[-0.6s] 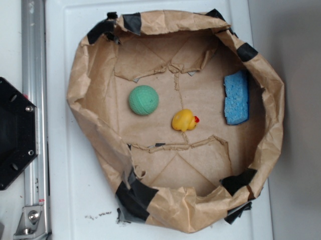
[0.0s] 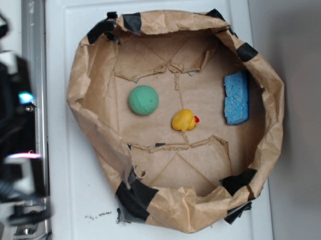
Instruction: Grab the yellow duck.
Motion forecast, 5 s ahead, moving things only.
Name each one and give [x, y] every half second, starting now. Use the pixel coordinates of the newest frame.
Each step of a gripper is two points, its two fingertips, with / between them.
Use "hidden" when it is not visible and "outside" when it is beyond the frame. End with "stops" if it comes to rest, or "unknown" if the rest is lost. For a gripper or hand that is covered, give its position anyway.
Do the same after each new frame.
yellow rubber duck: [185, 120] [185, 120] [185, 120] [185, 120] [185, 120] hidden [197, 110] hidden hidden [190, 111] [195, 110]
blue sponge: [236, 98] [236, 98] [236, 98] [236, 98] [236, 98] [236, 98] hidden hidden hidden hidden [221, 95]
black robot gripper: [27, 99]/[31, 157] [78, 90]/[81, 140] [130, 82]/[131, 122] [171, 75]/[172, 108] [171, 75]/[172, 108] [185, 79]/[186, 109] [213, 90]/[214, 111] [195, 99]/[197, 118] [173, 103]/[175, 125] [180, 101]/[182, 125] [185, 99]/[187, 121]

